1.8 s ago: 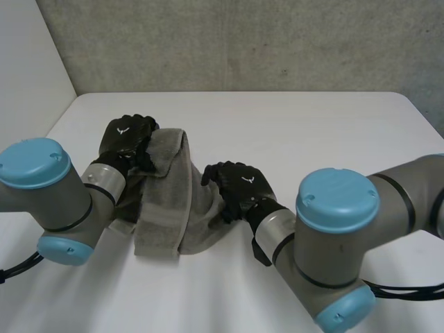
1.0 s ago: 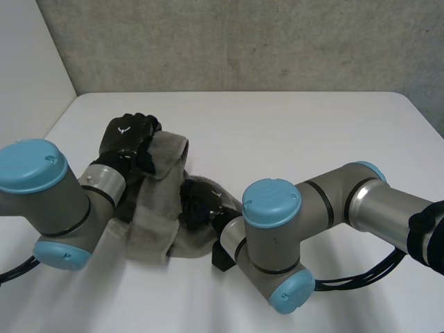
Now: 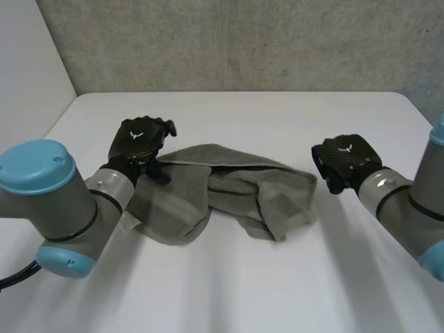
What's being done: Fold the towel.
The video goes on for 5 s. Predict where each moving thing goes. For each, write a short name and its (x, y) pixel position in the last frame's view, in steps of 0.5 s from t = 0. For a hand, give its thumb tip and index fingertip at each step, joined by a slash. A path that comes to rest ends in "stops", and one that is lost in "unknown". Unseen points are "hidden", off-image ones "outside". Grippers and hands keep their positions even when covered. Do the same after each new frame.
gray towel: (215, 194) (214, 196) (214, 196) (239, 179) (293, 168) (289, 159) (243, 169) (282, 207) (292, 219) (291, 220) (275, 188)
left robot hand: (166, 181)/(173, 135) (150, 179)/(155, 137) (151, 182)/(160, 143) (141, 137)/(149, 116) (162, 161)/(172, 122) (178, 181)/(190, 133) (197, 193)/(211, 146) (190, 171)/(198, 112) (184, 208)/(196, 146) (188, 235)/(198, 192) (187, 190)/(194, 159)
right robot hand: (334, 191)/(323, 176) (350, 198)/(337, 156) (289, 205)/(274, 164) (316, 141)/(306, 121) (311, 140)/(297, 121) (300, 98)/(284, 80) (298, 48)/(282, 23) (332, 112)/(316, 90) (347, 151)/(323, 105) (342, 173)/(321, 139) (343, 130)/(330, 109)

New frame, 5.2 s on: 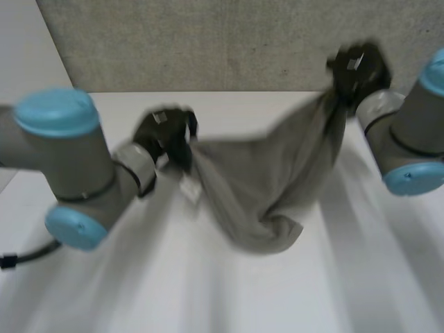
gray towel: (267, 173) (250, 186) (250, 191) (253, 193) (249, 193) (247, 193) (238, 178) (224, 106) (219, 79) (225, 114) (230, 149)
left robot hand: (186, 166)/(193, 137) (155, 181)/(163, 160) (135, 188)/(144, 170) (120, 191)/(128, 174) (111, 188)/(119, 171) (102, 180)/(110, 163) (96, 156)/(103, 139) (81, 82)/(88, 66) (78, 50)/(82, 25) (83, 84)/(89, 62) (88, 119)/(95, 98)
right robot hand: (345, 108)/(335, 87) (335, 208)/(306, 185) (331, 220)/(303, 183) (329, 210)/(308, 168) (323, 204)/(312, 185) (315, 205)/(299, 172) (307, 189)/(293, 166) (330, 110)/(317, 85) (341, 72)/(328, 44) (338, 102)/(324, 76) (334, 132)/(320, 109)

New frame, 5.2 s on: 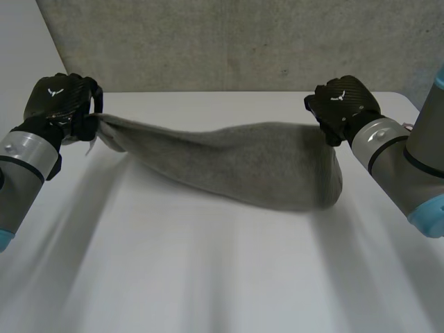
gray towel: (232, 163) (230, 178) (224, 180) (223, 185) (225, 193) (225, 193) (225, 193) (225, 177) (222, 142) (212, 74) (232, 147)
left robot hand: (90, 133)/(98, 113) (96, 148)/(105, 129) (94, 156)/(103, 138) (88, 152)/(97, 134) (86, 151)/(94, 132) (85, 155)/(93, 135) (85, 155)/(93, 135) (72, 138)/(82, 116) (64, 106)/(75, 81) (85, 44)/(92, 23) (110, 140)/(117, 122)
right robot hand: (333, 144)/(318, 121) (312, 173)/(291, 132) (300, 187)/(282, 148) (305, 189)/(291, 170) (314, 189)/(298, 171) (309, 189)/(293, 157) (312, 196)/(296, 179) (330, 170)/(312, 150) (350, 123)/(330, 99) (345, 57)/(334, 30) (330, 157)/(314, 129)

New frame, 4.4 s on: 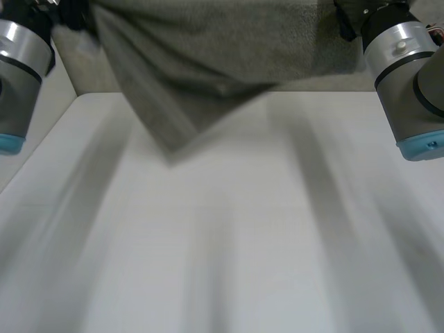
gray towel: (208, 59) (228, 133) (238, 178) (233, 182) (231, 184) (231, 184) (231, 185) (229, 176) (221, 134) (221, 127) (232, 154)
left robot hand: (80, 24)/(87, 3) (105, 121)/(112, 102) (115, 181)/(123, 162) (102, 186)/(111, 165) (99, 188)/(109, 166) (99, 189)/(109, 166) (99, 189)/(109, 166) (89, 171)/(99, 147) (57, 95)/(69, 66) (93, 86)/(101, 64) (110, 172)/(119, 156)
right robot hand: (348, 37)/(339, 10) (333, 137)/(318, 109) (324, 196)/(306, 167) (324, 191)/(308, 163) (324, 195)/(307, 171) (323, 197)/(307, 174) (323, 198)/(307, 175) (335, 183)/(317, 158) (369, 105)/(348, 72) (338, 78)/(323, 51) (326, 191)/(307, 170)

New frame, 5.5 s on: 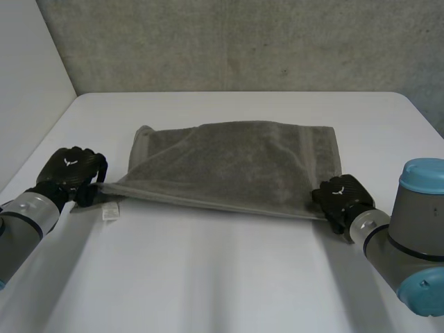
gray towel: (232, 169) (234, 163) (233, 165) (224, 148) (232, 186) (229, 185) (227, 184) (225, 183) (225, 183) (281, 191) (280, 193)
left robot hand: (89, 199)/(100, 182) (93, 202)/(105, 184) (88, 191)/(101, 171) (43, 125)/(56, 99) (93, 164)/(109, 139) (100, 170)/(117, 132) (106, 176)/(125, 124) (115, 188)/(132, 128) (125, 204)/(139, 140) (126, 205)/(140, 138) (130, 206)/(145, 139)
right robot hand: (337, 230)/(320, 205) (364, 212)/(348, 186) (384, 191)/(370, 166) (410, 155)/(393, 127) (377, 165)/(359, 141) (374, 167)/(357, 133) (370, 169)/(354, 125) (368, 181)/(353, 140) (367, 198)/(354, 171) (412, 157)/(401, 135) (390, 172)/(378, 150)

